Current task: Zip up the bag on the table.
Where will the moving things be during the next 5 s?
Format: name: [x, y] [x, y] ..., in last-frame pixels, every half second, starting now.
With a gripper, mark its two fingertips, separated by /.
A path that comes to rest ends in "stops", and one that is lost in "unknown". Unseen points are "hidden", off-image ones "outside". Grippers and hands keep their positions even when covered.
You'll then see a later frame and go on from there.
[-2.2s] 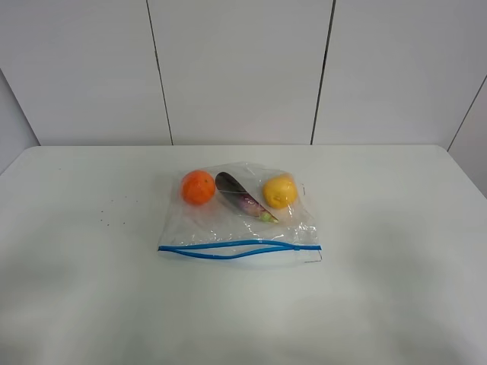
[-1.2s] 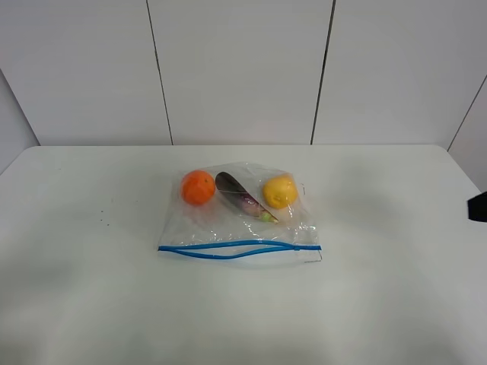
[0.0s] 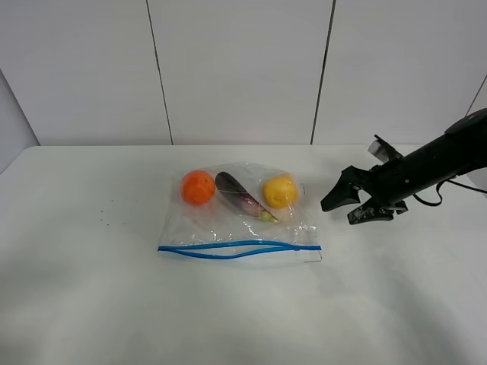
clear zip bag with blue zipper: [240, 213] [240, 213] [240, 213] [239, 213] [237, 212] [236, 212] [233, 206] [234, 193] [235, 187] stops
orange: [198, 187] [198, 187] [198, 187] [198, 187] [198, 186] [198, 185] [198, 181] [204, 176] [207, 174] stops
right gripper: [322, 208]/[348, 221] [310, 220]/[332, 235] [298, 225]/[319, 240] [296, 230]/[312, 242] [298, 236]/[306, 243] [298, 240]/[301, 243] [293, 231]/[295, 235] [292, 207]/[293, 212] [293, 198]/[294, 202] stops

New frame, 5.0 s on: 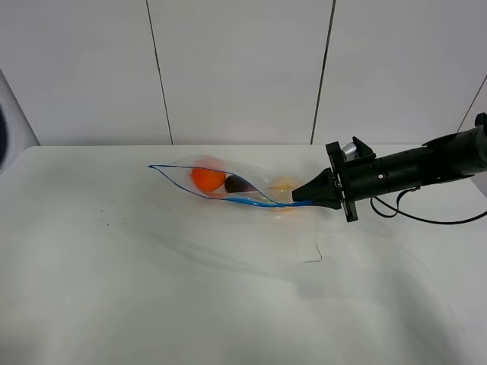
left gripper: outside [51, 142]/[11, 157] [125, 151]/[100, 176] [199, 160]/[189, 196] [272, 169]/[279, 216] [276, 178]/[282, 216] [283, 186]/[287, 210] [282, 189]/[284, 204] [278, 189]/[279, 198] [272, 188]/[273, 191] [227, 170]/[228, 173]
right gripper: [293, 196]/[294, 201] [293, 196]/[294, 201] [292, 194]/[293, 199] [292, 193]/[293, 197] [291, 191]/[292, 195] [291, 191]/[292, 195] [291, 191]/[292, 195] [291, 190]/[292, 194] [290, 188]/[291, 193] stops

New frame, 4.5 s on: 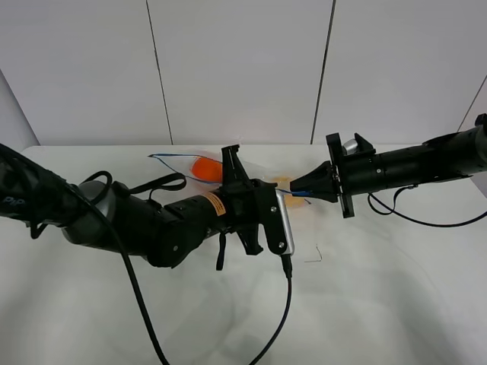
left gripper: [274, 189]/[275, 192] [229, 171]/[230, 174] [184, 153]/[185, 156] [167, 149]/[168, 152] [158, 150]/[159, 153] [136, 146]/[142, 158] [111, 142]/[121, 158] [86, 154]/[105, 162] [52, 173]/[90, 176] [38, 194]/[82, 192] [8, 269]/[28, 266]

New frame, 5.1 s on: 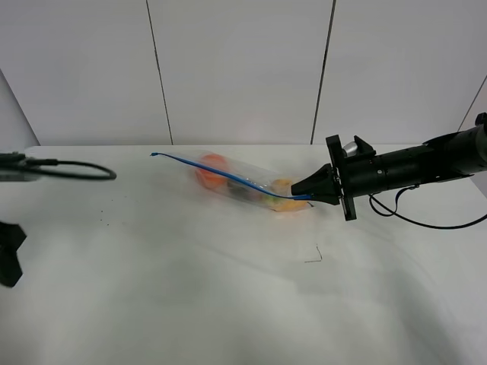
clear zip bag with blue zipper: [238, 182] [238, 182] [238, 182] [238, 183] [238, 183] [232, 196] [231, 224] stops
orange: [212, 170] [212, 170] [212, 171] [212, 171] [212, 172] [209, 176] [202, 186] stops
purple eggplant: [247, 189] [247, 189] [247, 189] [247, 190] [247, 190] [246, 194] [246, 205] stops
yellow pear: [287, 195] [287, 195] [287, 195] [287, 195] [287, 196] [287, 197] [285, 210] stops
right gripper: [291, 190]/[292, 195] [291, 190]/[292, 195] [291, 191]/[292, 195] [291, 191]/[292, 195] [291, 192]/[292, 196] [289, 185]/[309, 217] [355, 179]/[402, 188] [396, 203]/[457, 208] [446, 277]/[485, 281] outside outside

